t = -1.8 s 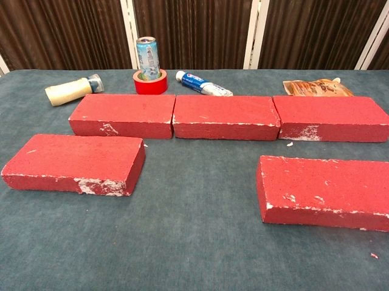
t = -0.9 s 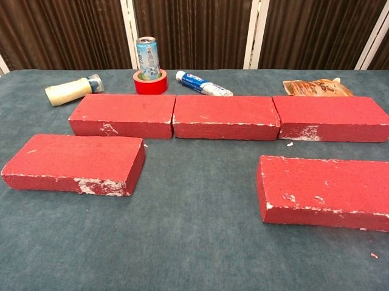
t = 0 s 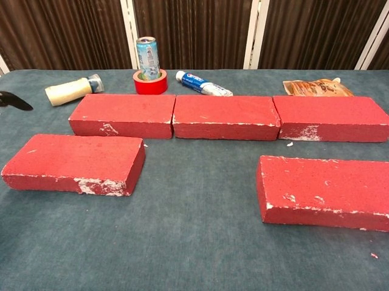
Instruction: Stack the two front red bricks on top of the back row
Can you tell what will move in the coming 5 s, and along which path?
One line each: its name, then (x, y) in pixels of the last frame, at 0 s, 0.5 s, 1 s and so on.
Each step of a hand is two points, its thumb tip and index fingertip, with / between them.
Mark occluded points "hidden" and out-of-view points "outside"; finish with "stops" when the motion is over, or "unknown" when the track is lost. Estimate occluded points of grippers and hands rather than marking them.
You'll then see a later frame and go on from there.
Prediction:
left robot hand: (0, 170)/(32, 109) (39, 171)/(77, 110) (67, 174)/(104, 115) (84, 176)/(115, 122) (88, 177)/(115, 126) (81, 178)/(106, 130) (72, 180)/(98, 134) (69, 181)/(95, 135) (69, 181)/(95, 134) (67, 179)/(93, 133) (63, 179)/(91, 132)

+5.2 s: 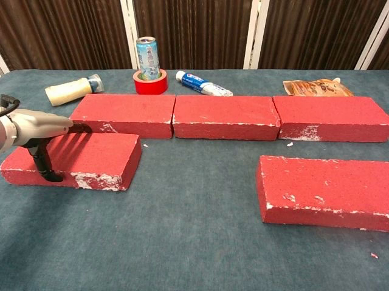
red brick with white patch: (72, 160) (71, 160) (59, 147) (46, 116) (89, 119) (114, 113) (133, 108) (140, 103) (148, 102) (156, 100) (154, 98)
left robot hand: (62, 179)/(91, 132) (59, 179)/(88, 132) (45, 167)/(76, 119) (29, 137)/(61, 85) (74, 140)/(101, 89) (101, 132)/(126, 85) (121, 124)/(143, 80) (132, 120)/(148, 79) (141, 118)/(157, 78) (149, 115)/(163, 77) (147, 113)/(162, 75)

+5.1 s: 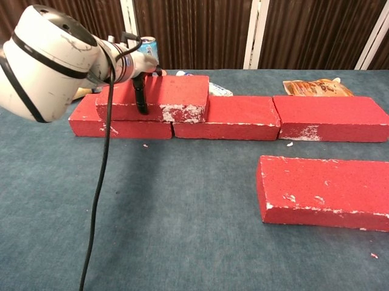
red brick with white patch: (153, 98) (156, 99) (160, 101) stops
left robot hand: (146, 113)/(161, 75) (149, 114)/(163, 76) (154, 116)/(167, 78) (153, 114)/(165, 77) (148, 110)/(161, 73) (134, 97)/(150, 55) (59, 78)/(86, 16) outside outside outside outside

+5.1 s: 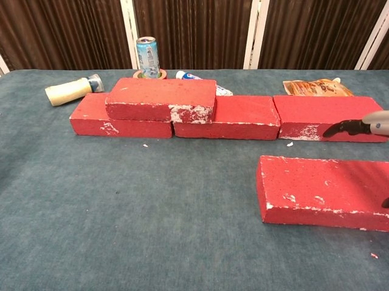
red brick with small chips: (339, 193) (339, 193) (339, 193) (339, 193) (339, 193) (337, 192) (335, 188) (331, 167) (319, 117) (306, 92) (308, 92)
right robot hand: (383, 206)/(324, 135) (384, 212)/(328, 142) (379, 221)/(325, 152) (372, 225)/(320, 158) (363, 227)/(312, 158) (357, 224)/(308, 155) (351, 219)/(306, 149) (344, 197)/(304, 128) (330, 142)/(295, 81) (319, 114)/(286, 58) (319, 111)/(288, 57)

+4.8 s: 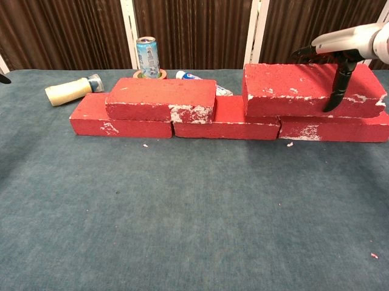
red brick with small chips: (313, 91) (298, 94) (287, 99) (278, 100) (277, 100) (273, 102) (271, 101) stops
left robot hand: (10, 82)/(3, 24) (13, 81)/(6, 23) (12, 79)/(5, 22) (9, 79)/(2, 22) (10, 80)/(3, 22) (9, 78)/(2, 21) (8, 77)/(0, 20) (8, 77)/(0, 19) (5, 75)/(0, 18) (3, 73)/(0, 16) outside
right robot hand: (324, 110)/(292, 56) (308, 112)/(279, 60) (296, 117)/(268, 73) (288, 118)/(260, 75) (286, 118)/(259, 76) (282, 119)/(256, 77) (279, 118)/(254, 78) (279, 118)/(254, 78) (277, 117)/(252, 76) (278, 116)/(252, 76) (320, 86)/(297, 29)

